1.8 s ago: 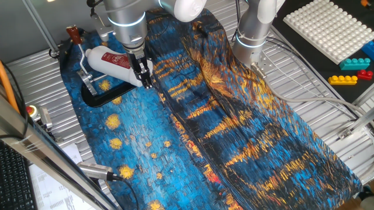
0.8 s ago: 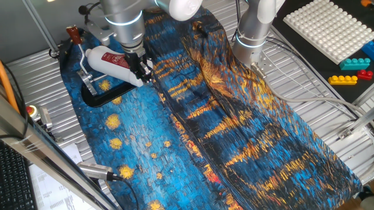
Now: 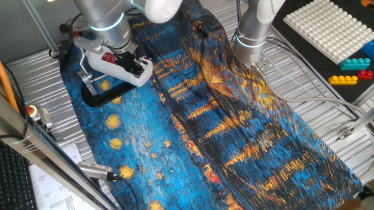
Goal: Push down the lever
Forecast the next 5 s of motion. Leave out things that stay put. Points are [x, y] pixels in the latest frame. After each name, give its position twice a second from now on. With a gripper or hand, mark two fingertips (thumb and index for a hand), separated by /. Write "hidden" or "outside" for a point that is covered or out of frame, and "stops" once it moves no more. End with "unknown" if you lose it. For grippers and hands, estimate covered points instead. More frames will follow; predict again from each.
gripper: [137, 75]/[137, 75] [126, 71]/[126, 71] [121, 71]/[121, 71] [118, 70]/[118, 70] [114, 65]/[114, 65] [113, 65]/[113, 65] [114, 65]/[114, 65] [111, 54]/[111, 54] [107, 48]/[107, 48] stops

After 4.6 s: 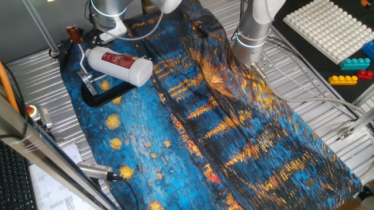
gripper: [106, 47]/[106, 47] [105, 45]/[105, 45] [96, 44]/[92, 46] [94, 47]/[90, 49] [88, 49]/[84, 51] [89, 48]/[85, 51] [88, 49]/[84, 51] [88, 49]/[84, 52] [88, 50]/[84, 52] [88, 50]/[83, 52] [83, 52]/[79, 54]

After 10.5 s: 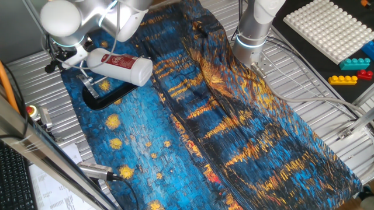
hand on the right: outside outside outside [230, 205]/[221, 194] [208, 204]/[201, 191] [208, 208]/[195, 193] stops
gripper: [82, 53]/[80, 54] [82, 53]/[80, 54] [82, 53]/[80, 54] [82, 53]/[80, 54] [82, 53]/[80, 55] [82, 54]/[80, 55] [82, 54]/[80, 56] [85, 54]/[79, 57] [89, 52]/[77, 59] [91, 47]/[80, 52] [91, 38]/[83, 41]

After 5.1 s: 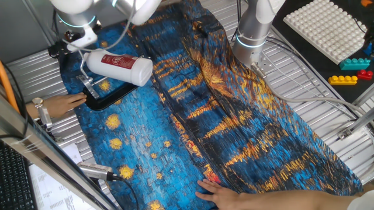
teal toy brick: [355, 64] [355, 64] [355, 64] [354, 64] [352, 63] [352, 62] [352, 60] [352, 56] [352, 52] [352, 49] [350, 47]
gripper: [89, 36]/[85, 39] [86, 29]/[86, 29] [80, 29]/[80, 29] [77, 27]/[77, 27] [76, 28]/[76, 28] [76, 27]/[76, 27] [76, 27]/[76, 27] [73, 26]/[73, 26] [66, 24]/[66, 24] [65, 25]/[64, 26] [66, 26]/[62, 29]

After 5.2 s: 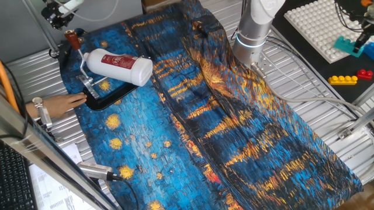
teal toy brick: [349, 46] [347, 43] [344, 42] [341, 41] [340, 42] [338, 43] [338, 43] stops
gripper: [65, 27]/[61, 29] [66, 28]/[62, 31] [66, 31]/[62, 33] [67, 32]/[63, 34] [68, 32]/[64, 35] [68, 33]/[64, 35] [69, 33]/[65, 35] [70, 34]/[65, 37] [71, 36]/[67, 38] [74, 37]/[69, 40] [76, 39]/[71, 41]

